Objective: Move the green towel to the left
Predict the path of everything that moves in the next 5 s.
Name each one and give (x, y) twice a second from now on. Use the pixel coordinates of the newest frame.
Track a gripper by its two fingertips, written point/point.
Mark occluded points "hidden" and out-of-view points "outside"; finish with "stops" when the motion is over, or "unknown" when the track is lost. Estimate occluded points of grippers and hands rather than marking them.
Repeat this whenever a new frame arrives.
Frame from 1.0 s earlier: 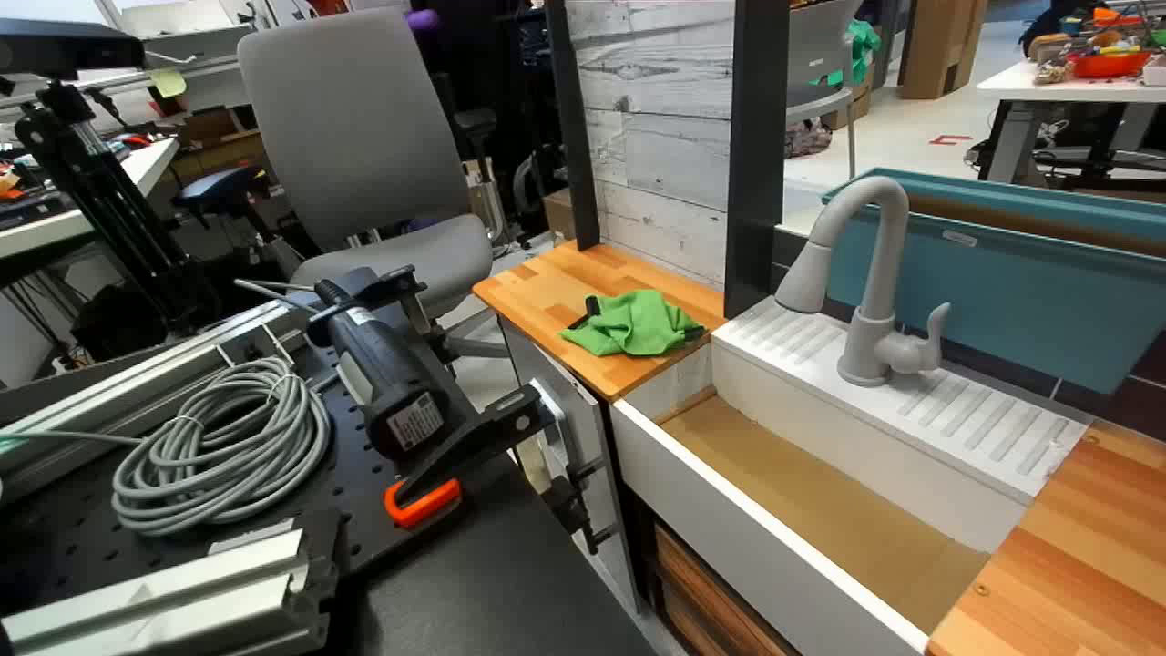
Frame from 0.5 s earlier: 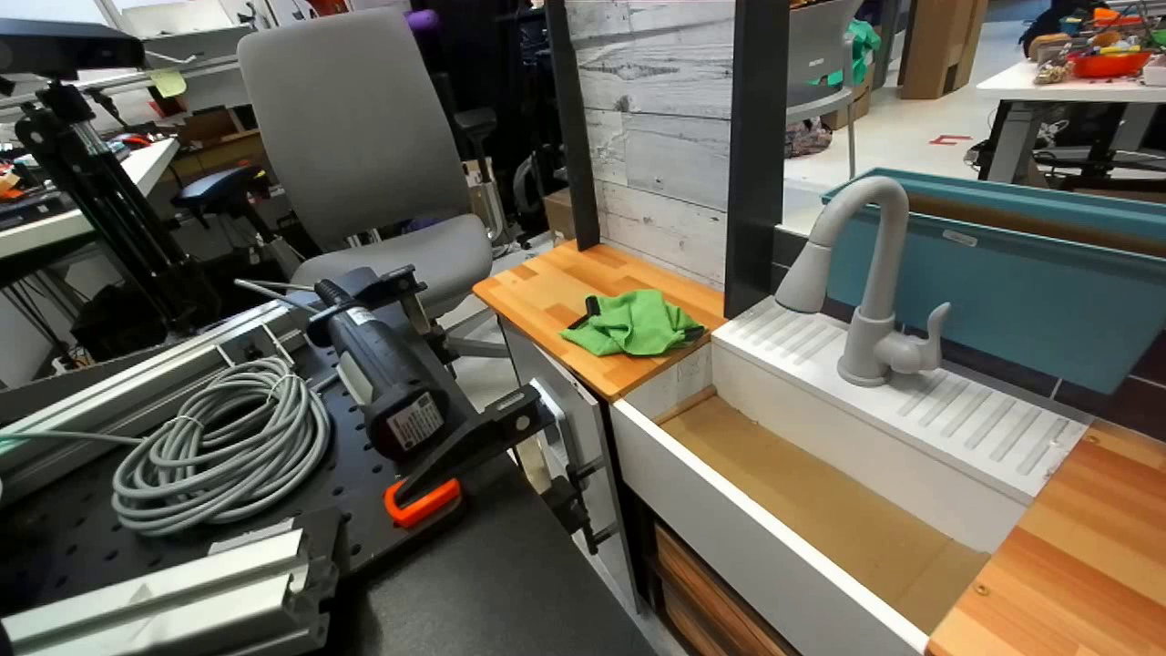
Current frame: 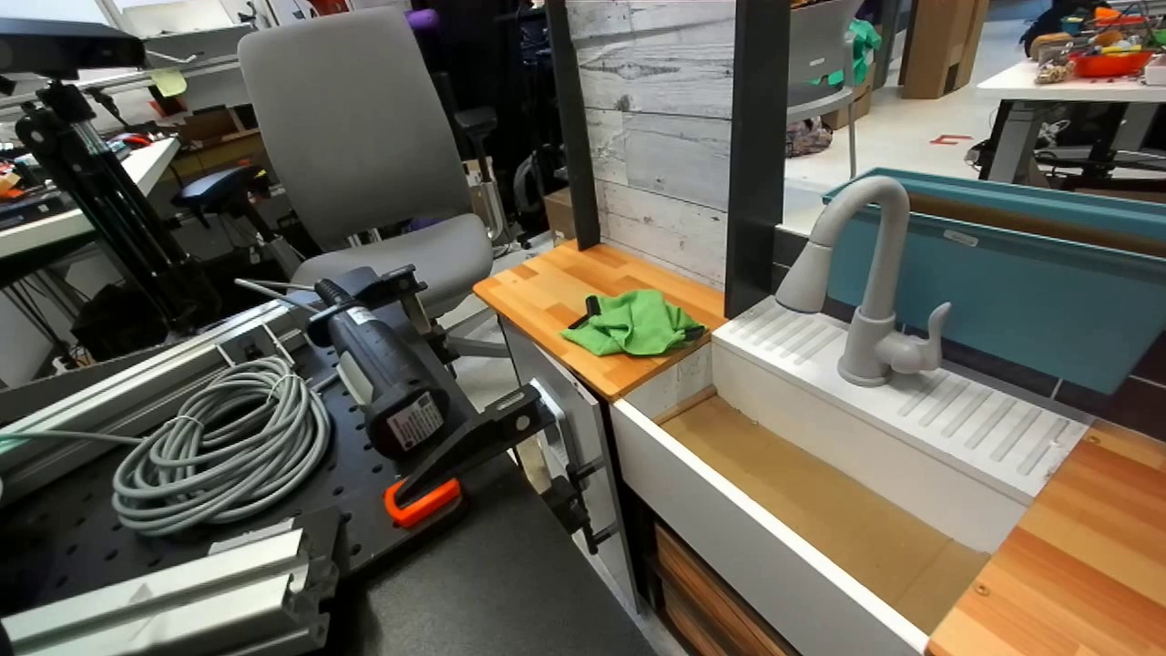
green towel: (632, 323) (632, 323) (632, 323) (632, 323) (632, 322) (631, 321) (637, 321) (642, 313) (647, 276) (610, 251) (589, 267)
gripper: outside (590, 56)/(540, 64) (660, 231)/(617, 212) (682, 330)/(646, 301) (697, 364)/(662, 336) (701, 355)/(670, 332) (691, 353)/(680, 345) (694, 335)/(694, 335) (673, 251)/(672, 251) (585, 184)/(585, 184) (536, 218)/(536, 218)

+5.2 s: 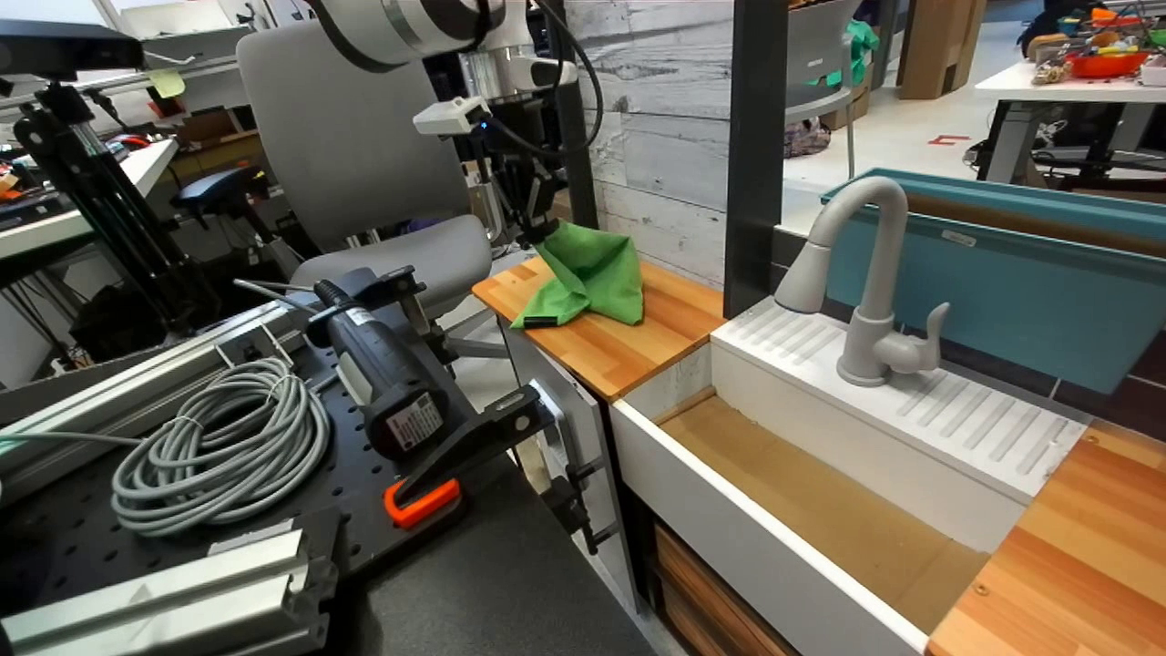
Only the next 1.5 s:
gripper: (538, 240)/(538, 240) (556, 254)/(556, 254) (578, 259)/(564, 257) (579, 237)/(547, 233)

